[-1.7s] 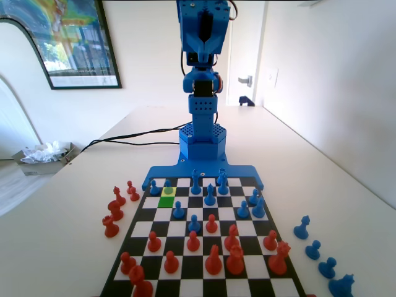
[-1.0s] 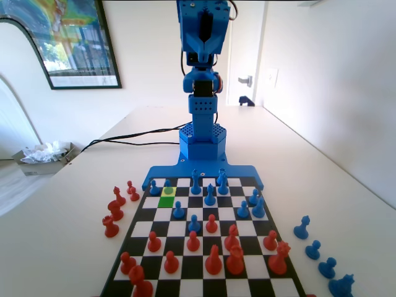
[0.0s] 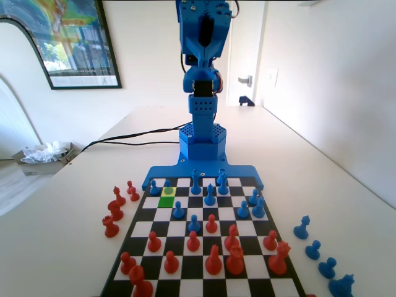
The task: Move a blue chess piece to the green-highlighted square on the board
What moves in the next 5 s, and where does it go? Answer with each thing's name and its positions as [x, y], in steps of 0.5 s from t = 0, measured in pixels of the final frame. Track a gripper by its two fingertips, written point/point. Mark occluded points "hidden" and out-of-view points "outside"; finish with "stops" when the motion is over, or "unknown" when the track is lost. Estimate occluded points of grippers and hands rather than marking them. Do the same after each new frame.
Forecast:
gripper: [210, 85]/[210, 85] [196, 122]/[196, 122] [194, 165]/[194, 165] [185, 185]/[185, 185] [180, 187]/[176, 186] [175, 188]/[169, 187] [171, 193]/[166, 193] [172, 197]/[167, 196] [173, 197]/[168, 196] [173, 198]/[168, 198] [173, 199]/[171, 199]

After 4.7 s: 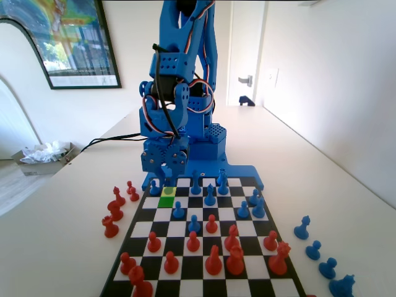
blue pawn: [168, 187] [167, 187] [166, 191] [165, 195] [164, 197] stops
gripper: [174, 198]/[169, 198] [173, 198]/[172, 198] [174, 201]/[172, 201] [169, 208]/[167, 207] [168, 210]/[165, 209] [171, 208]/[165, 207] [171, 185]/[170, 185] [182, 145]/[182, 145] [205, 102]/[205, 102] [212, 89]/[212, 89] [211, 78]/[210, 78]

